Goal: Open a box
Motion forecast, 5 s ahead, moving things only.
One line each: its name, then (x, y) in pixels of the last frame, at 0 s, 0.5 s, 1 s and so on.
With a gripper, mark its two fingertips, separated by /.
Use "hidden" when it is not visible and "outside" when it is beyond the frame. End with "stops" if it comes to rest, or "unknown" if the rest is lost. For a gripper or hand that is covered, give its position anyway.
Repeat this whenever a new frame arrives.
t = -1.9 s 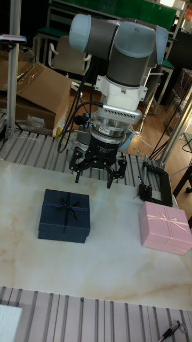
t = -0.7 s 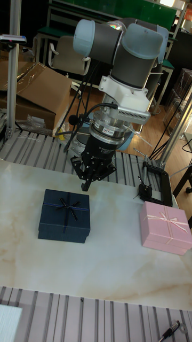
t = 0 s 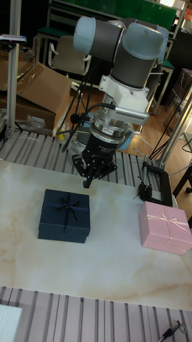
black two-finger gripper: (85, 187)/(88, 188) (78, 193)/(81, 193) (71, 197)/(77, 198) (64, 200)/(76, 202) (57, 203)/(75, 205) (54, 202)/(69, 202) (52, 202)/(65, 200) (53, 204)/(65, 200) (55, 207)/(65, 201) (57, 210)/(67, 202) (61, 213)/(69, 204)

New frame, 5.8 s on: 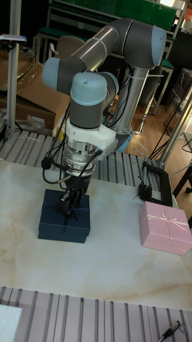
dark blue gift box: (64, 216) (64, 216) (64, 216) (64, 216) (65, 216) (65, 217) (66, 215) (67, 211) (69, 207) (71, 205) (69, 206)
black two-finger gripper: (67, 218)/(74, 207) (68, 216)/(73, 206) (67, 214)/(71, 204) (65, 212)/(70, 203) (66, 211)/(70, 204) (68, 210)/(70, 207) (70, 208)/(71, 206) (72, 203)/(73, 201) (74, 199)/(75, 197) (76, 196)/(78, 194) (74, 197)/(75, 195)

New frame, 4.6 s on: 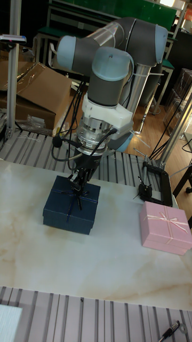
dark blue gift box: (71, 205) (68, 206) (65, 209) (63, 217) (61, 216) (63, 214) (66, 211) (67, 211) (67, 212) (68, 213) (70, 213)
black two-finger gripper: (76, 195)/(78, 194) (73, 198)/(75, 196) (70, 201)/(72, 199) (68, 208)/(70, 207) (67, 207)/(68, 205) (69, 204)/(70, 203) (72, 202)/(73, 200) (73, 202)/(74, 200) (73, 202)/(74, 201) (73, 203)/(75, 201) (75, 203)/(76, 202)

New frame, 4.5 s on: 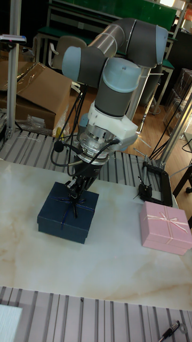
dark blue gift box: (68, 213) (70, 213) (71, 212) (72, 212) (73, 213) (75, 214) (75, 215) (73, 216) (72, 216) (72, 214) (71, 213)
black two-finger gripper: (73, 203)/(75, 201) (75, 203)/(76, 202) (76, 203)/(78, 201) (77, 202)/(79, 201) (77, 203)/(79, 201) (78, 204)/(79, 202) (78, 204)/(79, 203) (78, 206)/(79, 204) (77, 207)/(79, 205) (77, 205)/(79, 203) (76, 204)/(78, 202)

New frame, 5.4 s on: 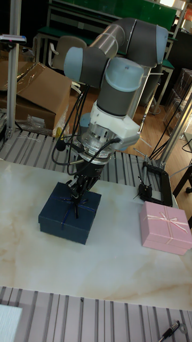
dark blue gift box: (69, 213) (68, 216) (66, 217) (64, 217) (63, 217) (62, 218) (62, 220) stops
black two-finger gripper: (75, 204)/(76, 202) (74, 207)/(75, 205) (72, 208)/(74, 206) (70, 207)/(72, 206) (69, 208)/(71, 207) (68, 209)/(71, 206) (66, 211)/(76, 204) (71, 212)/(82, 204) (76, 213)/(88, 206) (79, 219)/(91, 212) (82, 225)/(94, 218)

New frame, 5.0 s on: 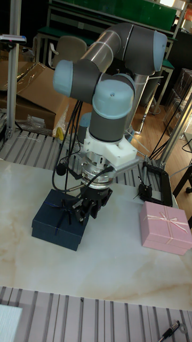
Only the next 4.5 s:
black two-finger gripper: (82, 225)/(94, 218) (78, 228)/(91, 224) (78, 231)/(92, 229) (84, 232)/(97, 233) (88, 232)/(101, 236) (83, 230)/(95, 236) (78, 229)/(89, 234) (75, 229)/(86, 235) (76, 230)/(87, 237) (76, 231)/(88, 240)

